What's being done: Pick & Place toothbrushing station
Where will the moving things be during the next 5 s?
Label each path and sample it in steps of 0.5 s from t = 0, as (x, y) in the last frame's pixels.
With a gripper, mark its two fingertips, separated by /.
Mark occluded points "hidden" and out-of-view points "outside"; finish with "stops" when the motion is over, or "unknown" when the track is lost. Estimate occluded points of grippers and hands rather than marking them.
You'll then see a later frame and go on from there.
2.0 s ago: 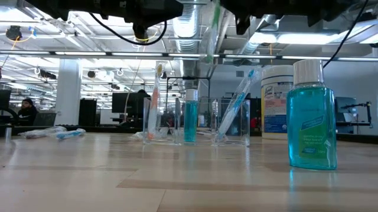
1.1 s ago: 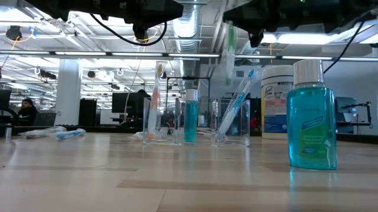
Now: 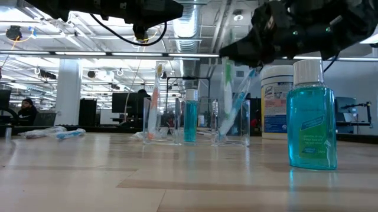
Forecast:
wrapped green toothbrush: (227, 74) (224, 85) (224, 89) (226, 90) (227, 92) (228, 93) (229, 91) (232, 88) (231, 88) (231, 91) (234, 92)
robot's right gripper: (219, 54)/(219, 55) (214, 66)/(214, 66) (214, 70)/(214, 71) (215, 70)/(215, 71) (216, 73)/(216, 73) (217, 71)/(216, 74) (216, 67)/(216, 70) (220, 55)/(218, 61) (222, 54)/(218, 64) (223, 55)/(217, 65) (219, 55)/(214, 65)

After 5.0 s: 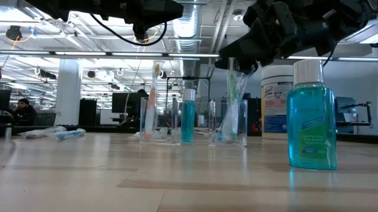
robot's left gripper: (182, 14)/(183, 10) (182, 14)/(183, 10) (182, 14)/(183, 10) (182, 15)/(183, 11) (182, 15)/(182, 12) (182, 15)/(182, 12) (182, 16)/(182, 12) (165, 24)/(166, 21) (130, 45)/(131, 41) (100, 75)/(102, 72) (78, 95)/(82, 93)
robot's right gripper: (219, 55)/(214, 65) (215, 49)/(211, 60) (212, 34)/(207, 47) (215, 11)/(207, 29) (210, 5)/(204, 24) outside/(204, 9) outside/(203, 9) outside/(205, 7) outside/(205, 9) outside outside

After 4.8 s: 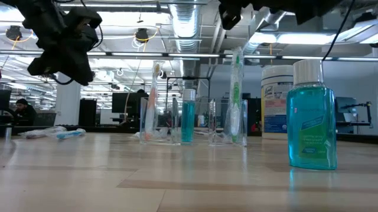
wrapped blue toothbrush: (71, 134) (71, 134) (71, 134) (71, 134) (71, 134) (71, 134) (76, 134) (90, 120) (107, 86) (125, 52) (143, 16)
robot's left gripper: (88, 85)/(91, 82) (70, 108)/(75, 106) (62, 120)/(67, 119) (56, 125)/(67, 125) (60, 125)/(73, 125) (59, 136)/(70, 137) (66, 136)/(68, 136) (74, 130)/(75, 130) (99, 92)/(100, 92) (114, 61)/(115, 61) (137, 22)/(137, 21)

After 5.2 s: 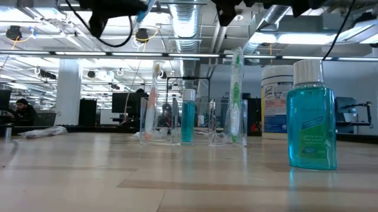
wrapped blue toothbrush: (148, 5) (163, 0) (170, 0) (176, 0) (180, 0) (180, 0) (180, 0) (180, 0) (183, 0) (196, 5) (211, 19)
robot's left gripper: (147, 11)/(147, 10) outside (176, 5)/(176, 4) (181, 5)/(181, 4) (182, 6)/(182, 5) (181, 8)/(182, 8) (181, 11)/(181, 10) (181, 13)/(181, 10) (180, 14)/(182, 9) (176, 3)/outside (176, 5)/outside

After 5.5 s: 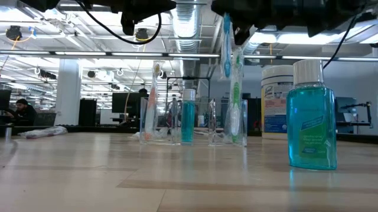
wrapped green toothbrush: (236, 95) (235, 95) (234, 96) (234, 96) (233, 96) (233, 97) (232, 99) (230, 100) (229, 100) stops
wrapped blue toothbrush: (227, 33) (225, 48) (222, 62) (222, 73) (223, 81) (223, 86) (223, 90) (221, 94) (220, 94) (217, 92) (216, 92)
robot's right gripper: (212, 7)/(212, 7) (214, 25)/(214, 25) (209, 40)/(209, 40) (204, 54)/(204, 54) (205, 58)/(205, 59) (206, 61)/(206, 62) (205, 69)/(204, 69) (204, 78)/(204, 80) (205, 78)/(204, 81) (209, 62)/(207, 69) (215, 39)/(212, 48)

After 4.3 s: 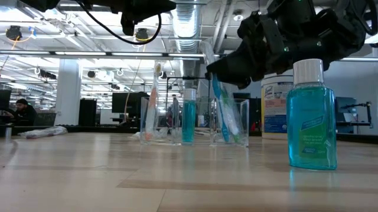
robot's left gripper: (176, 5)/outside (176, 5)/outside (175, 7)/outside (151, 30)/(153, 23) (121, 63)/(124, 58) (88, 90)/(93, 87) (69, 100)/(76, 99) (62, 102)/(69, 102) (46, 115)/(60, 116) (44, 128)/(60, 127) (46, 133)/(59, 132)
robot's right gripper: (206, 70)/(204, 76) (212, 50)/(210, 58) (220, 27)/(217, 37) (230, 19)/(226, 29) (230, 17)/(226, 28) (230, 18)/(226, 28) (229, 20)/(226, 29) stops

